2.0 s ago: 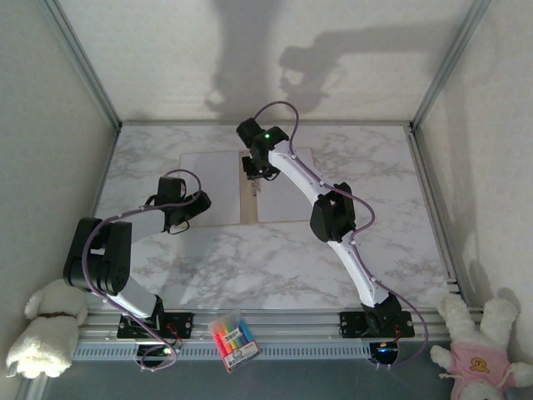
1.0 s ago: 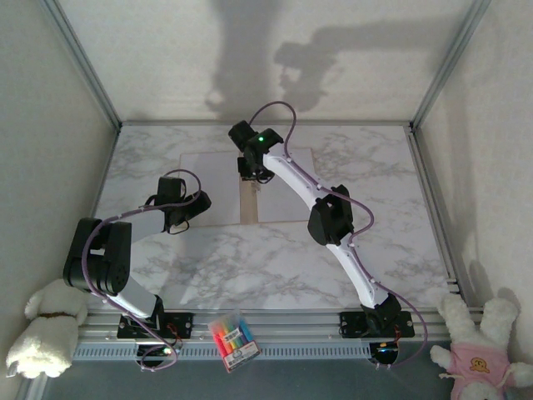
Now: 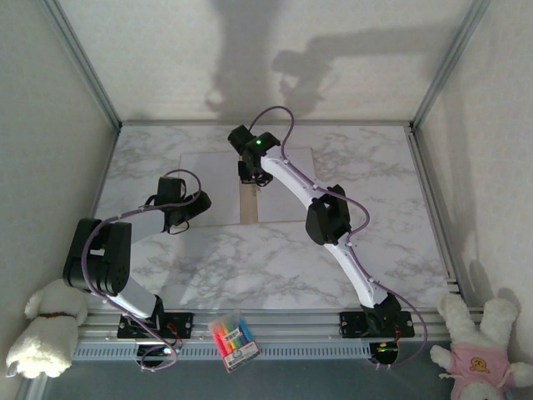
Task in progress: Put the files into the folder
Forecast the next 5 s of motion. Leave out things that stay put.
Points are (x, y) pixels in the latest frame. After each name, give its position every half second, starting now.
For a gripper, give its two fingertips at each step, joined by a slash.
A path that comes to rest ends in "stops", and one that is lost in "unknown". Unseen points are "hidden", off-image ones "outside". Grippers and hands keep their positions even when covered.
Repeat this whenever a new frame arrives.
robot's left gripper: (187, 212)/(205, 202) (187, 212)/(205, 202) (187, 212)/(205, 202) (187, 213)/(205, 202) (187, 213)/(205, 203) (187, 213)/(205, 203) (187, 213)/(205, 203) (187, 212)/(206, 201) (202, 148)/(224, 141) (244, 150)/(262, 149) (257, 164)/(273, 166)
robot's right gripper: (253, 181)/(257, 180) (253, 181)/(256, 181) (253, 182)/(256, 181) (254, 183)/(255, 183) (255, 188)/(256, 188) (254, 187)/(257, 187) (250, 183)/(257, 181) (252, 168)/(261, 167) (256, 155)/(267, 155) (274, 169)/(286, 171) (274, 164)/(286, 167)

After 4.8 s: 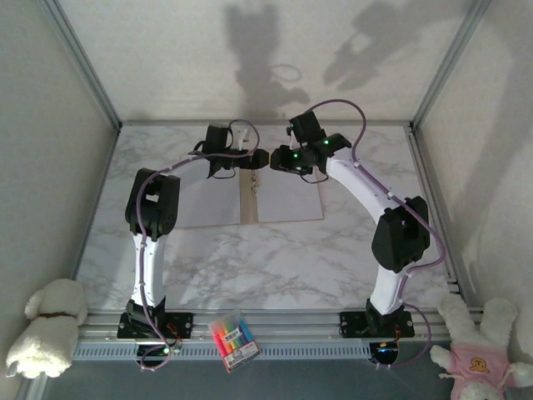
robot's left gripper: (253, 158)/(270, 159) (258, 171)/(273, 173) (200, 167)/(222, 158) (173, 206)/(193, 193) stops
robot's right gripper: (275, 165)/(286, 167) (274, 168)/(286, 170) (254, 161)/(266, 163) (246, 181)/(257, 182) (248, 180)/(257, 180) stops

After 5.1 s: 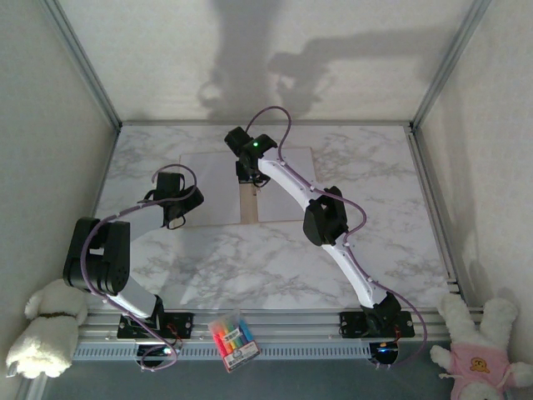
robot's left gripper: (177, 208)/(195, 196) (178, 208)/(196, 197) (178, 208)/(196, 196) (178, 208)/(196, 196) (178, 208)/(197, 197) (178, 208)/(197, 197) (178, 208)/(197, 197) (183, 205)/(206, 194) (189, 211)/(209, 201) stops
robot's right gripper: (252, 179)/(254, 179) (253, 183)/(255, 183) (254, 188)/(255, 188) (255, 190)/(255, 190) (255, 190)/(255, 190) (256, 190)/(256, 190) stops

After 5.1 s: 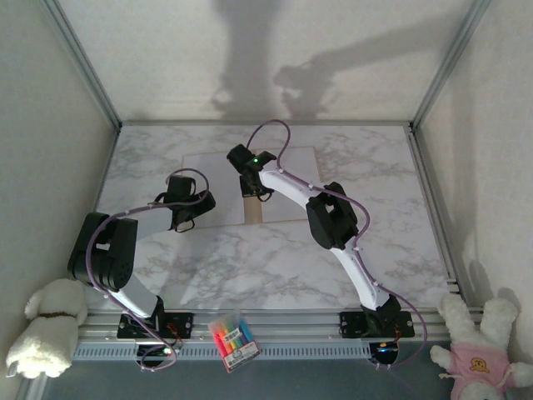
robot's right gripper: (260, 191)/(260, 191) (261, 192)/(261, 192) (260, 193)/(260, 193) (260, 191)/(260, 191) (260, 190)/(260, 190) (261, 191)/(261, 191) (261, 192)/(261, 192) (261, 194)/(261, 194) (260, 193)/(260, 193) (263, 193)/(263, 193) (269, 182)/(270, 182)

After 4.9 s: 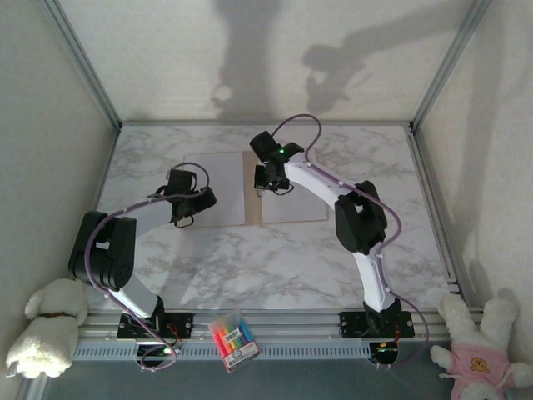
brown folder with metal clip: (253, 188) (253, 188) (253, 188) (253, 188) (255, 185) (257, 182) (263, 175) (270, 169) (275, 165) (277, 168) (277, 172)
robot's left gripper: (186, 209)/(209, 198) (176, 219)/(198, 207) (176, 231)/(190, 222) (178, 230)/(187, 222) (183, 224)/(188, 219) (184, 205)/(185, 205) (194, 161)/(194, 160) (241, 164)/(242, 164) (280, 174)/(285, 175) (303, 166)/(326, 170) (233, 138)/(265, 134)
robot's right gripper: (267, 186)/(267, 186) (285, 195)/(288, 196) (287, 209)/(291, 210) (287, 209)/(291, 210) (289, 210)/(293, 211) (294, 202)/(298, 203) (327, 196)/(333, 198) (342, 205)/(348, 207) (348, 207)/(354, 210) (355, 206)/(363, 210) (367, 194)/(392, 207)

